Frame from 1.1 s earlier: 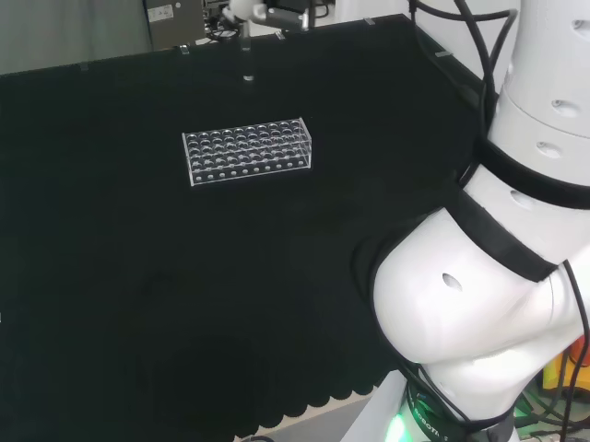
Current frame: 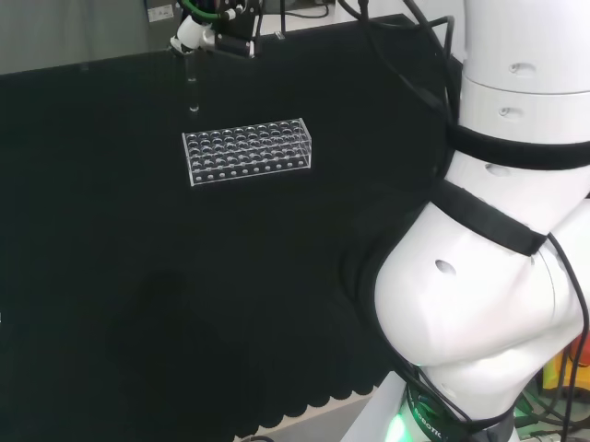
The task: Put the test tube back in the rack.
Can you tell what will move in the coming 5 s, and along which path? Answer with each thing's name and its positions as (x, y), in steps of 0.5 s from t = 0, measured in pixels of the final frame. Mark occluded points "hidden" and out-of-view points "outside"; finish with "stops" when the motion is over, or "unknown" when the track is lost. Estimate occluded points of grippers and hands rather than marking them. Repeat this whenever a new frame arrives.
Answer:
clear test tube: (191, 82) (187, 98) (188, 110) (192, 110) (194, 112) (192, 114) (191, 116) (191, 114) (191, 114) (189, 120) (186, 112)
robot's hand: (187, 39) (182, 56) (184, 72) (188, 73) (189, 75) (186, 79) (185, 81) (185, 79) (185, 78) (184, 84) (182, 76)

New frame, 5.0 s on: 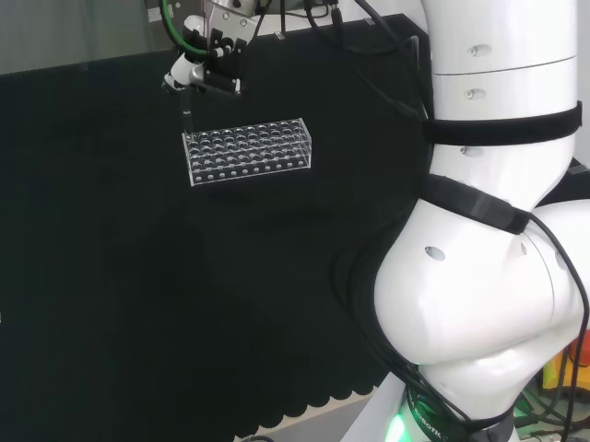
clear test tube: (186, 112) (188, 113) (190, 117) (191, 119) (189, 120) (190, 123) (191, 126) (192, 129) (193, 132) (193, 137) (193, 144)
robot's hand: (182, 76) (183, 75) (185, 81) (186, 83) (184, 83) (184, 87) (187, 93) (190, 97) (191, 99) (191, 102) (191, 116)

